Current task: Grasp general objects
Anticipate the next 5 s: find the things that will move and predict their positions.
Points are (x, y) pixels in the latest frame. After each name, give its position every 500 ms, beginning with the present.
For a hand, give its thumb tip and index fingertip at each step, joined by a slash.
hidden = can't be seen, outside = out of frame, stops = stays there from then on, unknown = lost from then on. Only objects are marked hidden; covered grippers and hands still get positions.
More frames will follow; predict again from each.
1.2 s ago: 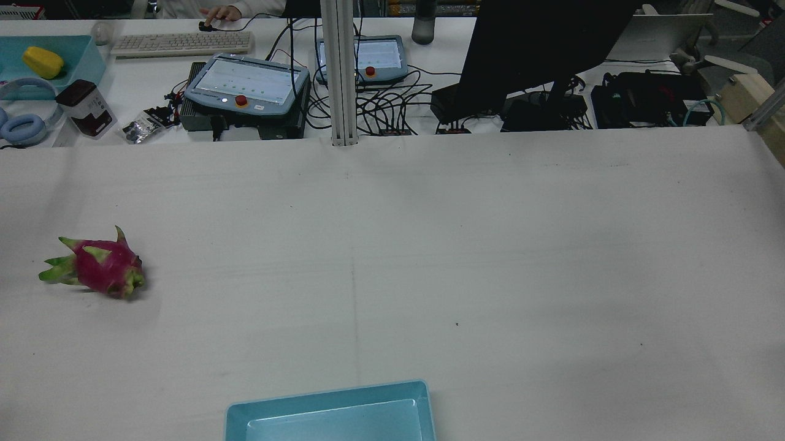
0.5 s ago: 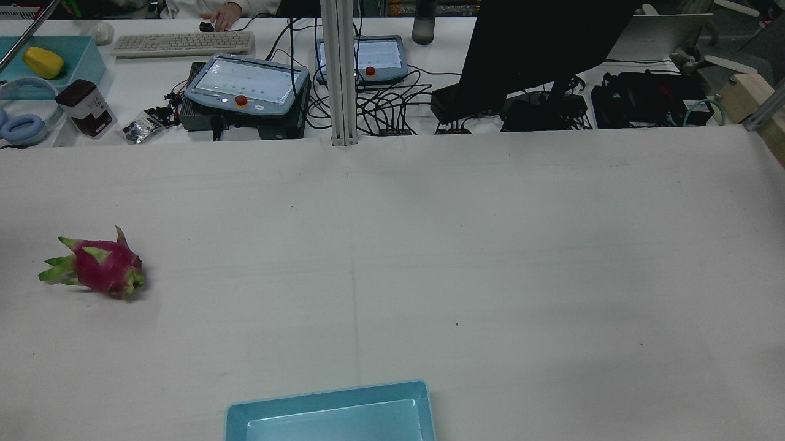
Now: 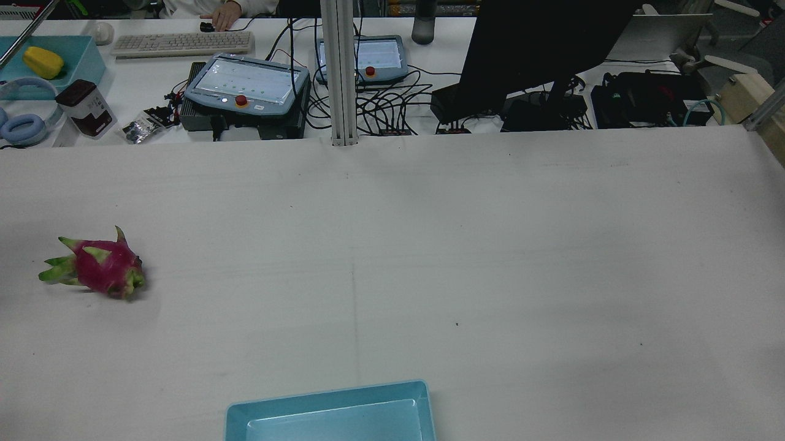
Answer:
robot hand: outside outside outside outside (64, 295)/(140, 211) (71, 295)/(143, 212) (86, 306)/(155, 226) (88, 308)/(156, 229) (83, 303)/(152, 225) (86, 302)/(152, 224) (90, 301)/(151, 223)

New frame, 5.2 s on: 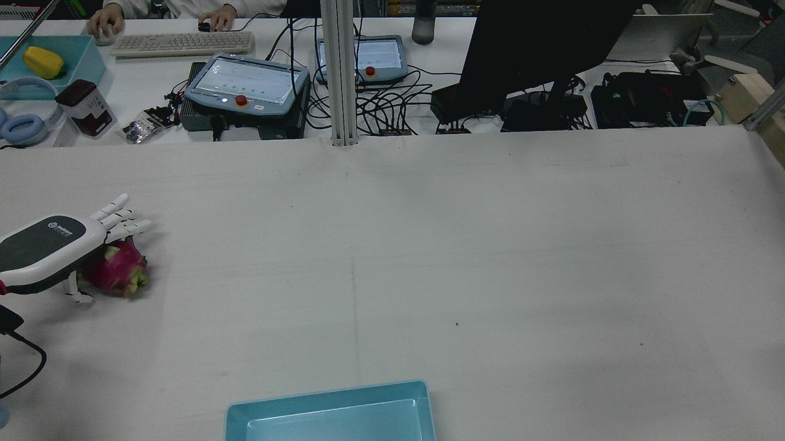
pink dragon fruit: (108, 265) (104, 269) (103, 265) (104, 232) (117, 209) (182, 262) (231, 340) (271, 409) (283, 422) (292, 438) (296, 440)
robot hand: (91, 300)/(151, 223) (87, 302)/(128, 242) (86, 299)/(122, 239) (88, 273)/(126, 206) (112, 260)/(143, 182) (171, 318)/(210, 238) (212, 388)/(261, 314) (245, 440)/(305, 384) (251, 440)/(316, 399) (253, 440)/(353, 365) (236, 440)/(330, 320)

